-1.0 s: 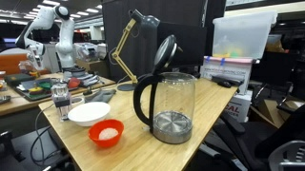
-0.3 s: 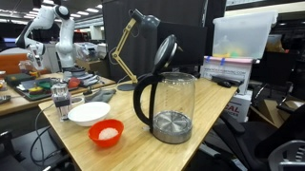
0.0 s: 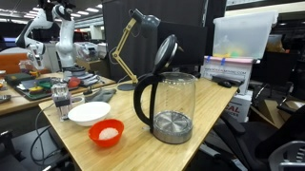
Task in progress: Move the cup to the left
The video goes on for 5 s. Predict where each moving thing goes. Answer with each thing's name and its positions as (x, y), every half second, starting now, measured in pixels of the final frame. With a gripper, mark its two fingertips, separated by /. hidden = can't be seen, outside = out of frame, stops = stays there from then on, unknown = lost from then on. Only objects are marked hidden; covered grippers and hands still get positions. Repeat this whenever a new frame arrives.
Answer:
pink plastic cup: (65, 102) (65, 102) (65, 102) (65, 102) (65, 102) (65, 102) (65, 102) (65, 102) (67, 101) (69, 100) (72, 92)
gripper: (69, 20)/(52, 21) (65, 21)/(47, 21) (59, 46)/(41, 44) (55, 59)/(37, 57) (57, 63)/(39, 61) (71, 80)/(53, 79) (81, 89)/(62, 88) (82, 94)/(63, 93) (80, 99)/(64, 98) (78, 100)/(72, 99) (76, 91)/(75, 90)

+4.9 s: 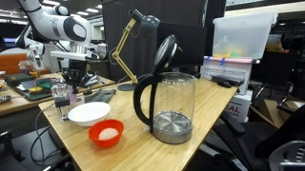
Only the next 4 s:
pink plastic cup: (70, 95) (82, 77) (102, 85) (105, 87) (110, 88) (116, 87) (120, 88) (121, 91) (122, 92)
gripper: (76, 94)/(75, 93) (89, 74)/(88, 74) (105, 84)/(104, 83) (108, 88)/(108, 88) (108, 88)/(108, 88) (116, 84)/(116, 83) (120, 88)/(119, 87) (120, 88)/(120, 87) (122, 85)/(121, 82)

